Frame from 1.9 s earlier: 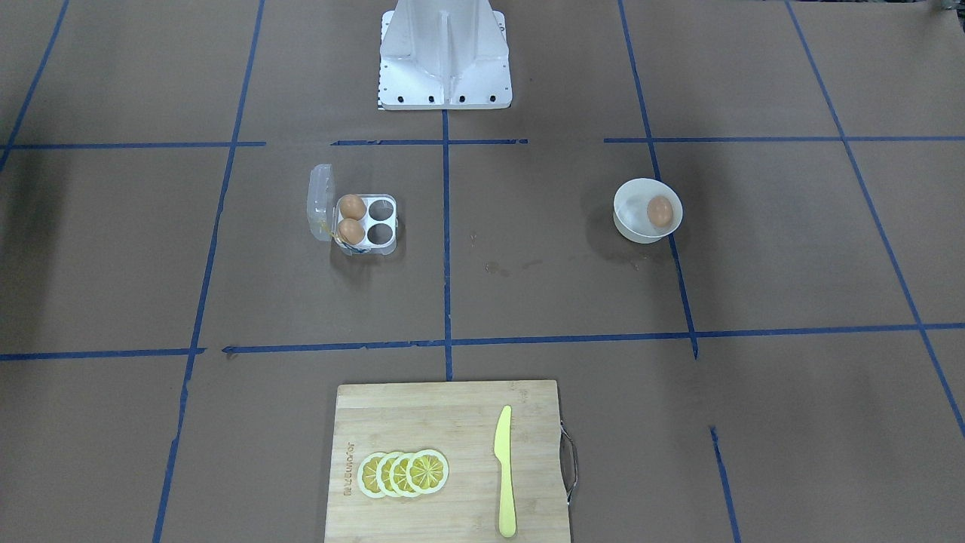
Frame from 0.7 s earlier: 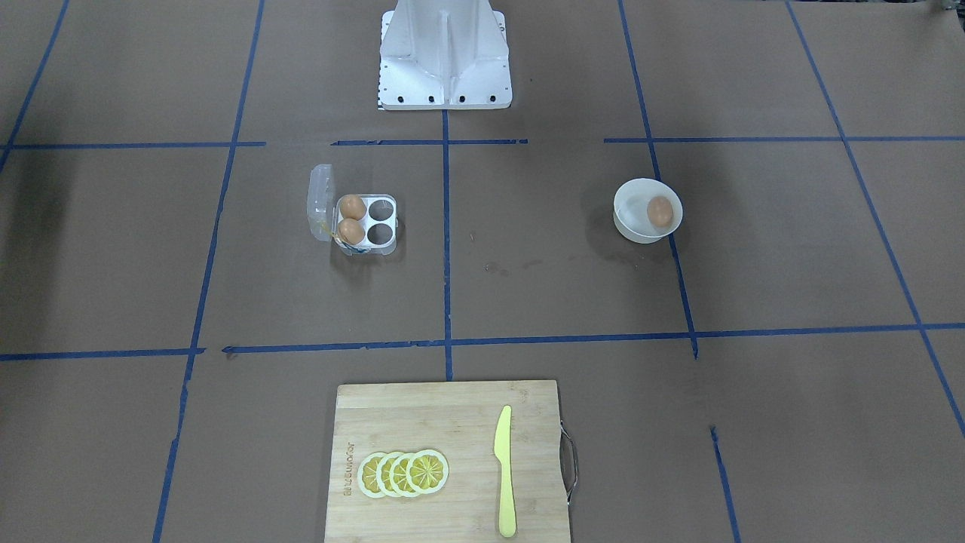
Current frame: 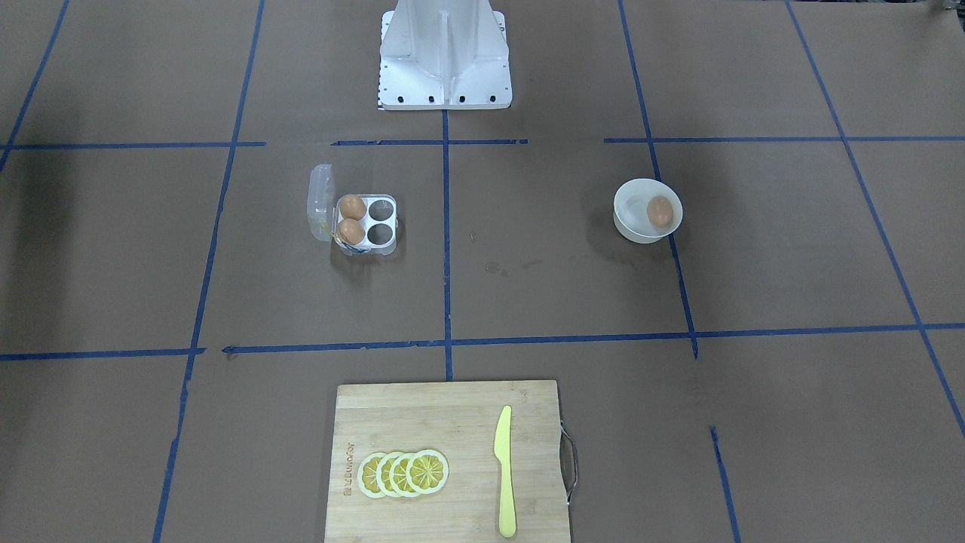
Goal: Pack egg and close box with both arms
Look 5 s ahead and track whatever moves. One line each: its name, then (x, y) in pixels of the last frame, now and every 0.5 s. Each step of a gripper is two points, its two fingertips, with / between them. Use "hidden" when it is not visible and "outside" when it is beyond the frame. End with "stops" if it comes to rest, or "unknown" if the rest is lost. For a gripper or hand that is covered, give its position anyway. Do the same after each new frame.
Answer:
robot's left gripper: outside (940, 241)/(878, 220) (792, 224)/(735, 213) (706, 205)/(654, 204) (689, 199)/(639, 203) (682, 200)/(638, 205) (676, 202)/(637, 207) (671, 206)/(632, 210) stops

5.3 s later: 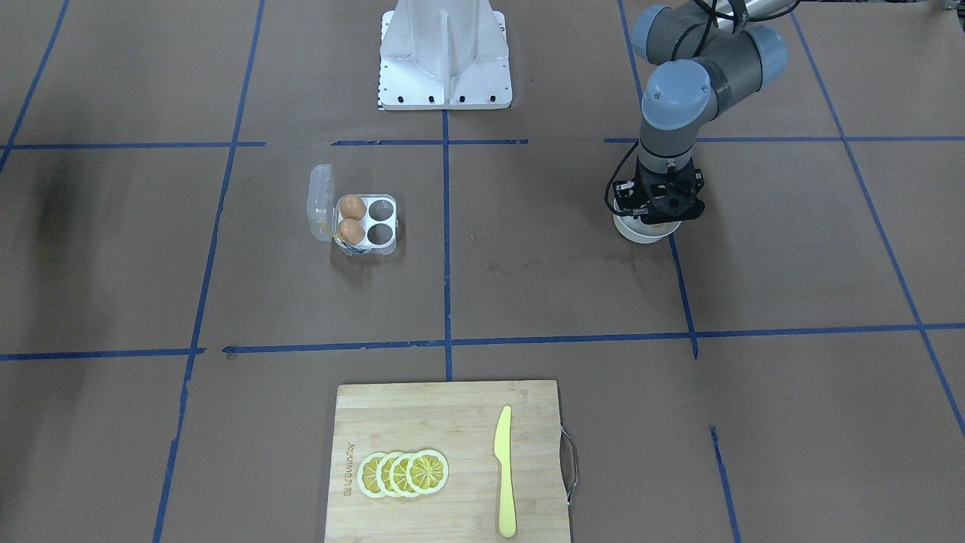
brown egg: hidden (653, 205) (611, 204) (543, 203) (476, 201) (409, 197) (388, 198) (381, 201) stops
robot's left gripper: (670, 212)/(636, 216) (665, 212)/(640, 215) (655, 193)/(628, 197) (574, 201)/(547, 202) (476, 203)/(449, 198) (410, 203)/(384, 194) (397, 210)/(371, 202) (392, 212)/(367, 203) (390, 210)/(362, 201) (400, 207)/(350, 190) (435, 213)/(382, 194)

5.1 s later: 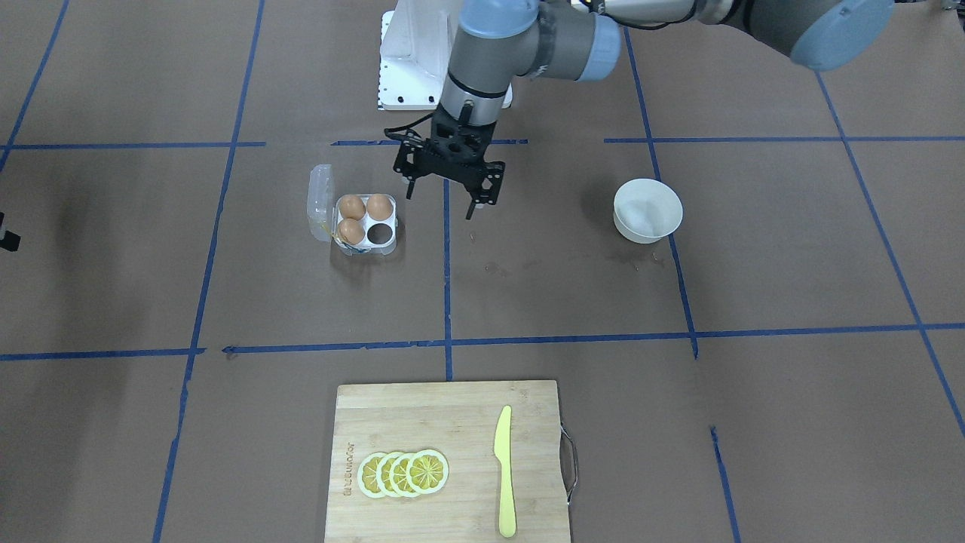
robot's left gripper: (464, 217)/(410, 198) (623, 249)/(562, 225) (784, 270)/(714, 243) (820, 272)/(749, 244) (829, 271)/(757, 243) (914, 278)/(837, 251) outside/(953, 252) outside outside outside outside
robot's right gripper: (8, 244)/outside (131, 245)/(93, 249) (229, 238)/(229, 238) (331, 226)/(331, 226) (350, 222)/(350, 222) (212, 261)/(212, 261) (34, 305)/outside outside outside outside outside

